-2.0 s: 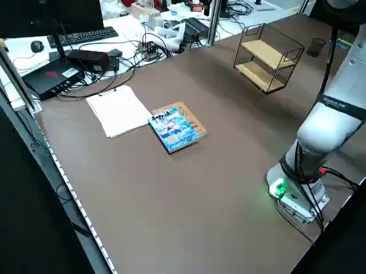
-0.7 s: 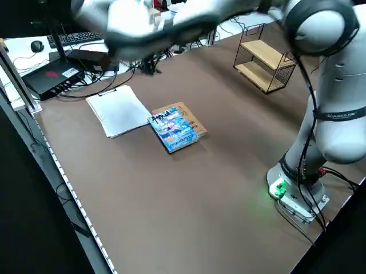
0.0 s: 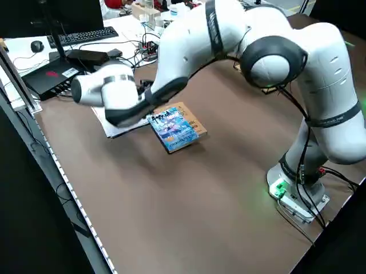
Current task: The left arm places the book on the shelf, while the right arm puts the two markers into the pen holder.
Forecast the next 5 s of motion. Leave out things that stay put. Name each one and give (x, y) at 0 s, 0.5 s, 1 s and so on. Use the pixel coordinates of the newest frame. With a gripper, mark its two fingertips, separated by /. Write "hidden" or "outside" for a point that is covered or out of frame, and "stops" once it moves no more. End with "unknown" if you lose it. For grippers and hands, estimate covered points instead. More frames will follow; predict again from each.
blue book: (173, 130) (173, 130) (173, 130) (174, 129) (175, 128) (177, 123) (177, 116) (189, 99) (207, 78) (223, 59) hidden
blue marker: hidden hidden hidden (338, 44) (338, 44) (339, 44) (334, 40) (330, 36) (325, 30) (321, 26) hidden
left gripper: (152, 111)/(156, 95) (155, 121)/(158, 106) (157, 131)/(160, 117) (159, 136)/(162, 125) (161, 133)/(162, 128) (162, 129)/(163, 125) (161, 116)/(163, 113) (173, 99)/(175, 96) (191, 81)/(192, 77) (208, 63)/(209, 60) (218, 60)/(219, 56)
right gripper: outside outside outside (333, 41)/(338, 38) (334, 44)/(338, 41) (335, 43)/(337, 42) (330, 38)/(332, 37) (326, 32)/(328, 31) (322, 26)/(325, 25) (319, 20)/(321, 19) (319, 25)/(322, 24)

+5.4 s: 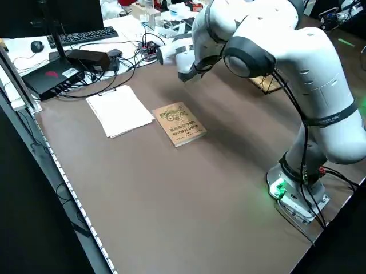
green marker: (346, 42) (346, 42) (346, 42) (346, 42) (346, 42) (346, 42) (346, 42) (344, 42) (341, 41) (336, 33) (330, 25)
left gripper: (226, 57)/(227, 54) (233, 55)/(235, 52) (241, 53)/(242, 50) (247, 52)/(248, 49) (249, 54)/(250, 50) (251, 56)/(252, 52) (252, 58)/(254, 54) (253, 60)/(254, 53) (251, 62)/(254, 50) (244, 63)/(246, 50) (237, 64)/(239, 50)
right gripper: (319, 29)/(322, 28) (321, 25)/(324, 23) (323, 20)/(327, 19) (324, 17)/(328, 15) outside outside (340, 42)/(345, 39) (339, 42)/(343, 40) (337, 40)/(340, 39) (332, 30)/(335, 29) (328, 19)/(330, 18)

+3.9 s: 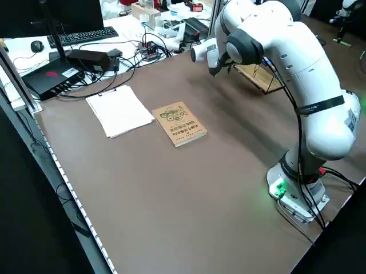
green marker: (342, 42) (336, 34) (331, 26) (327, 19) hidden hidden (317, 45) stops
left gripper: (252, 62)/(254, 50) (245, 63)/(247, 50) (238, 63)/(240, 50) (229, 63)/(232, 50) (213, 59)/(222, 46) outside outside outside outside outside outside
right gripper: (338, 42)/(340, 41) (333, 31)/(336, 30) (328, 20)/(331, 19) (324, 12)/(327, 11) outside outside (317, 30)/(323, 27) outside outside outside outside

